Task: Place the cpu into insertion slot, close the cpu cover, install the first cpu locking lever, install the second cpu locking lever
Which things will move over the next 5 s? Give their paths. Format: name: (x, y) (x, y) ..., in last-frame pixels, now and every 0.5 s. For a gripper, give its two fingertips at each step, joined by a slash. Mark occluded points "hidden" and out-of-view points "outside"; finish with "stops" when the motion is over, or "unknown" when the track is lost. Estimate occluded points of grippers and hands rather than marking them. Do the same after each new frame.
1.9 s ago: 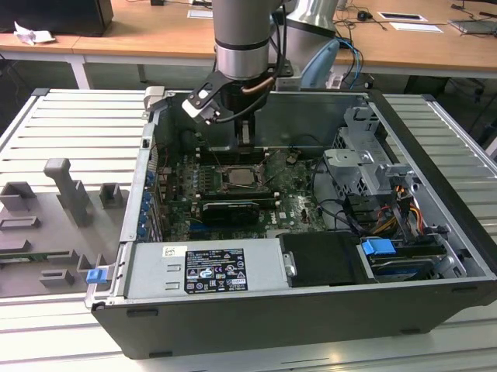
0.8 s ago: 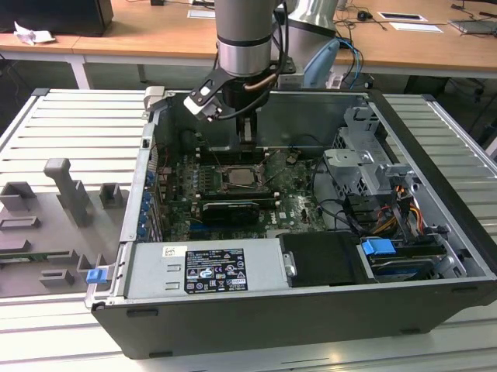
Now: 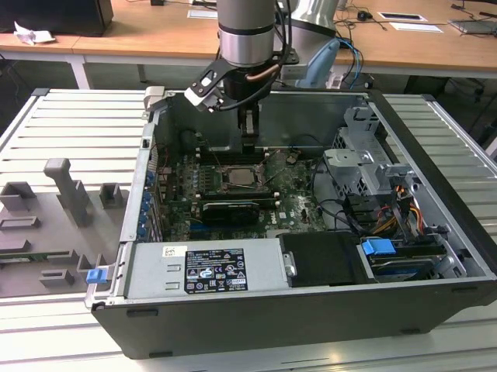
gripper: (249, 156)/(249, 155) (250, 156)/(250, 155) (252, 156)/(252, 155) (254, 156)/(254, 155) (256, 155)/(256, 155) (258, 155)/(258, 155) (260, 155)/(260, 155) (261, 155)/(261, 155) (263, 155)/(263, 155) stops

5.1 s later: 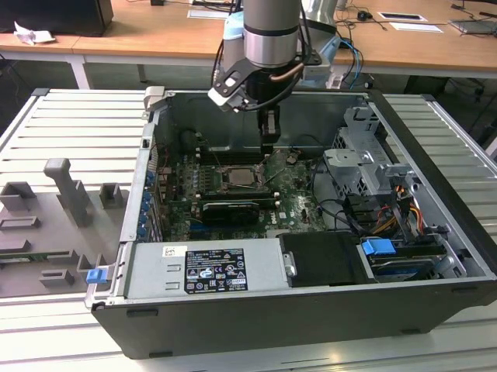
gripper: (266, 155)/(266, 155) (268, 155)/(268, 155) (272, 155)/(272, 155) (274, 155)/(274, 155) (275, 155)/(275, 155) (276, 155)/(276, 155) (278, 155)/(278, 155) (280, 155)/(280, 155) (282, 155)/(282, 155) stops

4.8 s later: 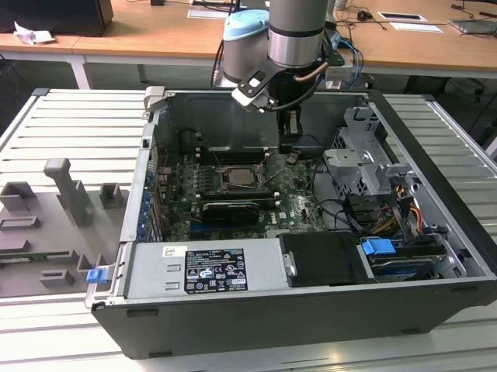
gripper: (284, 155)/(284, 155) (286, 155)/(286, 155) (287, 155)/(287, 155) (289, 155)/(289, 155) (290, 155)/(290, 155) (292, 157)/(292, 156) (293, 159)/(293, 159) (291, 163)/(291, 163) (288, 163)/(288, 163) stops

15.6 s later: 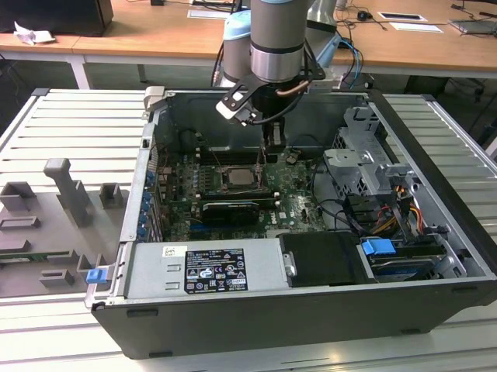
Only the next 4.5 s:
metal CPU locking lever: (259, 153) (258, 153) (256, 154) (245, 161) (241, 164) stops
gripper: (271, 164)/(271, 163) (270, 164)/(270, 163) (269, 164)/(269, 164) (268, 164)/(268, 164) (266, 164)/(266, 164) (266, 164)/(266, 164) (265, 164)/(265, 164) (264, 164)/(264, 164) (261, 164)/(261, 164) (254, 165)/(254, 165)

